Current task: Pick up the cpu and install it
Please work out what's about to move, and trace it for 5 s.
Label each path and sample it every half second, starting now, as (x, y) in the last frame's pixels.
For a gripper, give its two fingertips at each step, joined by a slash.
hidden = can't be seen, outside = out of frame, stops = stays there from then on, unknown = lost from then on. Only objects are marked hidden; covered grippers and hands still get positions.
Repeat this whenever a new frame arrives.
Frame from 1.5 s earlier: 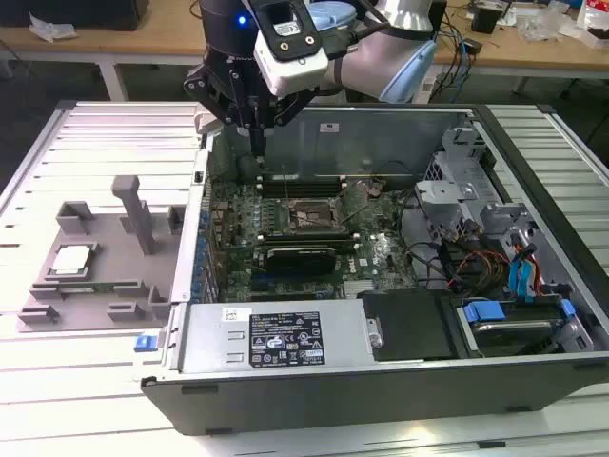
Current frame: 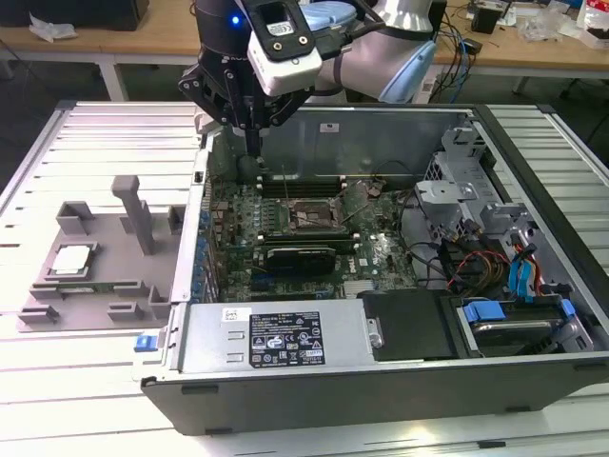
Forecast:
gripper: (257, 157)/(256, 157) (252, 157)/(252, 157) (246, 157)/(246, 157) (240, 157)/(239, 157) (236, 157)/(236, 157) (232, 157)/(232, 157) (228, 158)/(228, 158) (221, 158)/(220, 158) (216, 158)/(215, 158) (209, 158)/(208, 158) (198, 158)/(198, 158)

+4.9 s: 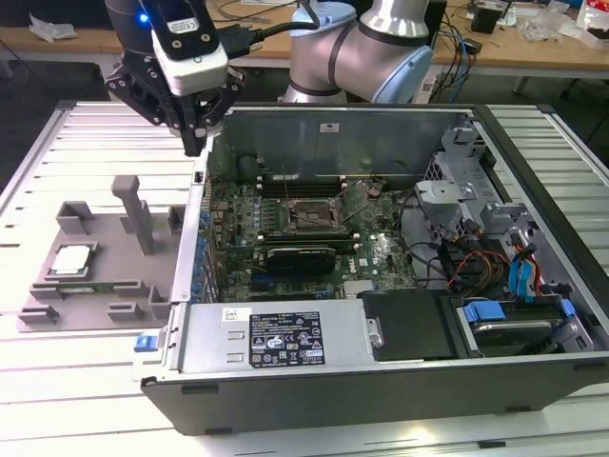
gripper: (200, 158)/(199, 158) (192, 158)/(192, 158) (179, 158)/(178, 158) (164, 159)/(164, 159) (156, 159)/(156, 159) (145, 159)/(144, 159) (135, 159)/(135, 159) (122, 159)/(122, 159) (111, 160)/(111, 160) (98, 160)/(98, 160) (90, 160)/(89, 160)

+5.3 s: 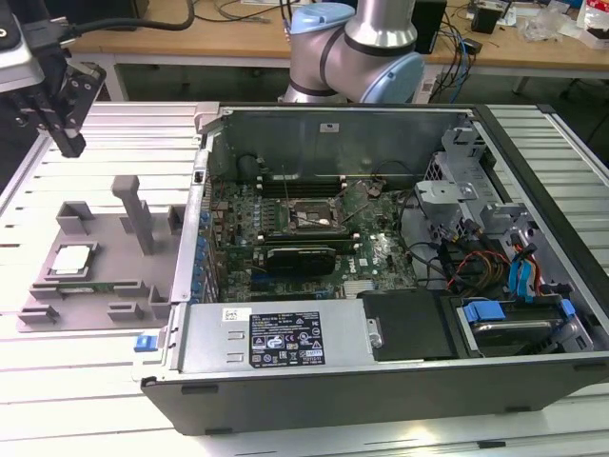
gripper: (86, 160)/(86, 160) (73, 165)/(72, 165) (68, 170)/(67, 170) (65, 175)/(64, 175) (63, 178)/(62, 178) (60, 182)/(60, 182) (61, 189)/(60, 189) (66, 197)/(65, 197) (69, 200)/(69, 200) stops

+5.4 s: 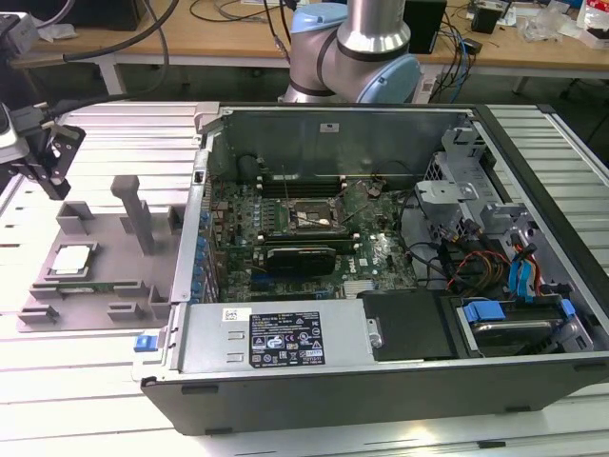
gripper: (70, 201)/(70, 201) (69, 201)/(68, 201) (63, 202)/(63, 202) (60, 203)/(59, 203) (57, 205)/(56, 205) (57, 210)/(57, 210) (57, 216)/(56, 216) (59, 221)/(58, 221) (60, 224)/(59, 224) (62, 230)/(62, 230) (65, 236)/(64, 236)

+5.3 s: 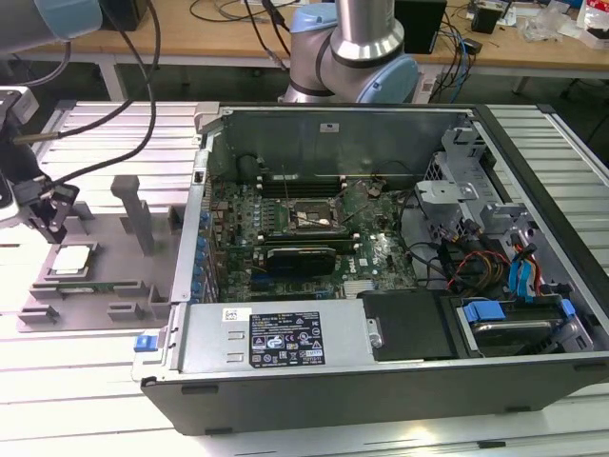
gripper: (67, 241)/(66, 241) (69, 245)/(68, 245) (69, 246)/(69, 246) (73, 251)/(72, 251) (74, 256)/(74, 256) (75, 257)/(74, 257) (92, 256)/(54, 256) (95, 260)/(57, 260) (96, 261)/(58, 261) stops

